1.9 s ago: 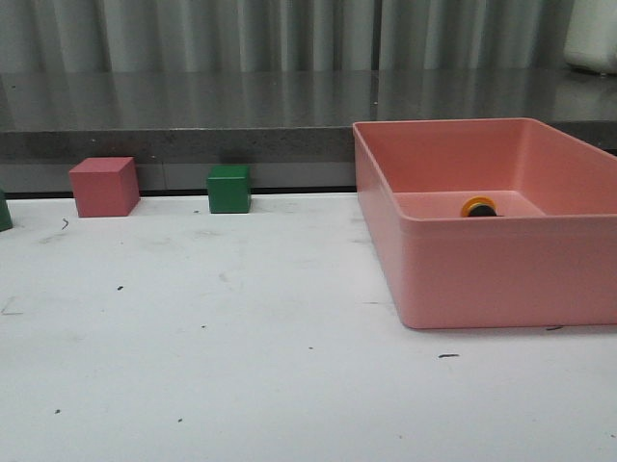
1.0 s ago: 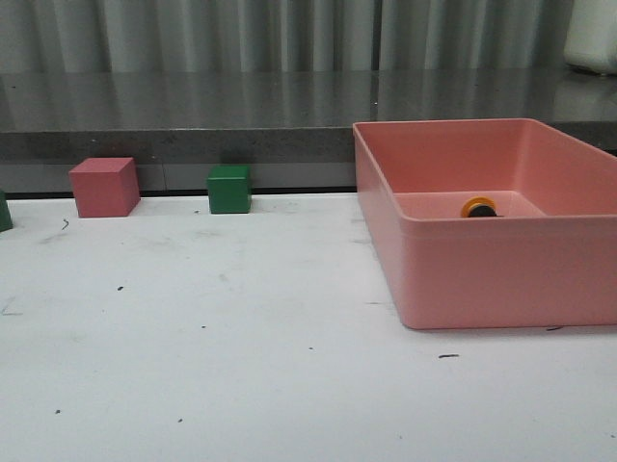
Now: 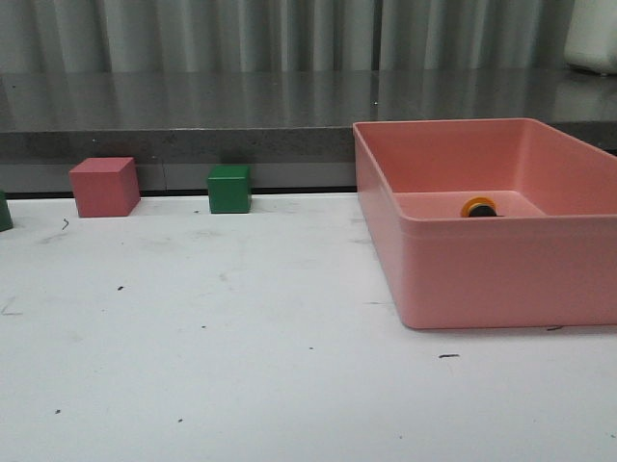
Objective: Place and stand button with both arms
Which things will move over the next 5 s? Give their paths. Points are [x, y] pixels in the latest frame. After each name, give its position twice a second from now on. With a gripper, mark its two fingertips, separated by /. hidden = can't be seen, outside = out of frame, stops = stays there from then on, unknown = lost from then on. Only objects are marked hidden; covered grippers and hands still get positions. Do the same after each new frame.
yellow-capped push button: [485, 220] [485, 220] [485, 220] [485, 220] [485, 220] [490, 221] [495, 221] [504, 205] [359, 176] [219, 170] [181, 259]
robot's right gripper: outside outside outside outside [516, 135]/[582, 135] [469, 207]/[527, 210] [471, 235]/[518, 238] [480, 220]/[516, 222] [396, 103]/[435, 105] [173, 183]/[221, 179] [152, 276]/[199, 274]

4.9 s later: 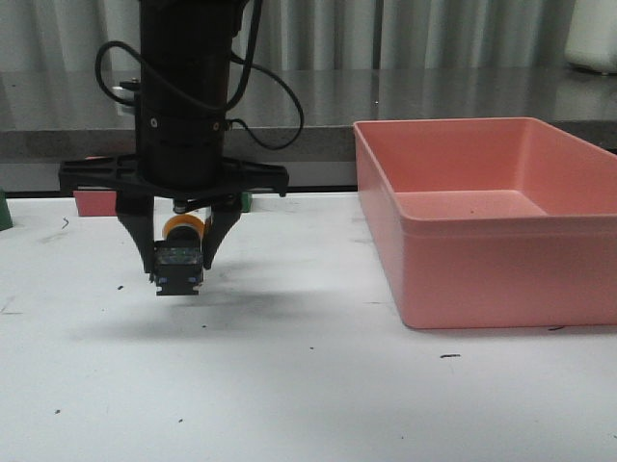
yellow-capped push button: [180, 255] [183, 284] [183, 290] stops
robot's left gripper: outside outside outside outside outside outside outside outside outside [78, 157]/[143, 158] [133, 218]/[197, 217]
robot's right gripper: [153, 268]/[199, 266] [152, 297]/[202, 297] [137, 191]/[200, 186] [183, 11]/[248, 11] outside outside outside outside stops

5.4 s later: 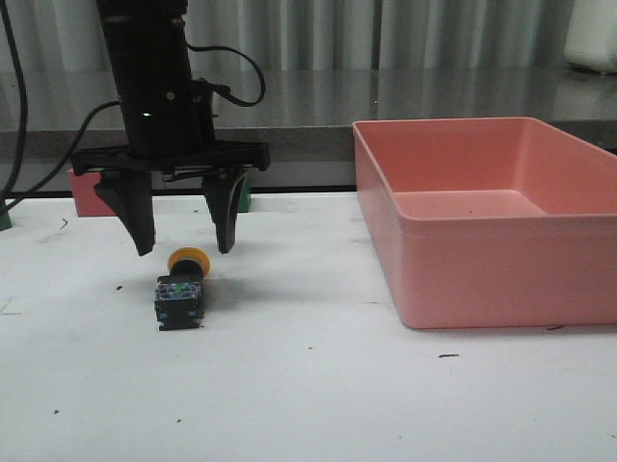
yellow-capped push button: [183, 290] [183, 290] [180, 283] [125, 226] [21, 185] hidden [23, 167] [47, 199] [56, 230] [59, 258] [60, 272]
robot's left gripper: [157, 256]/[218, 254] [152, 284]/[212, 281] [167, 286]/[202, 284] [132, 205]/[166, 208] [10, 164]/[46, 166] outside outside/[33, 155] [28, 170]/[64, 174] [46, 246]/[80, 252] [47, 252]/[83, 258] [41, 249]/[91, 257]

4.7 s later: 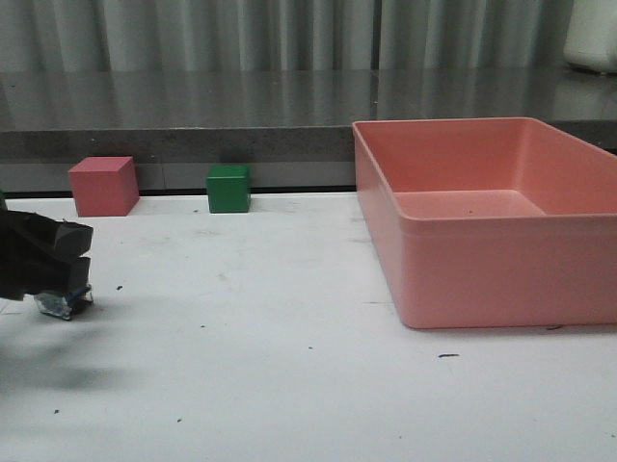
robot's left gripper: [45, 251]/[85, 257] [37, 221]/[91, 229] outside/[32, 127] outside outside stops

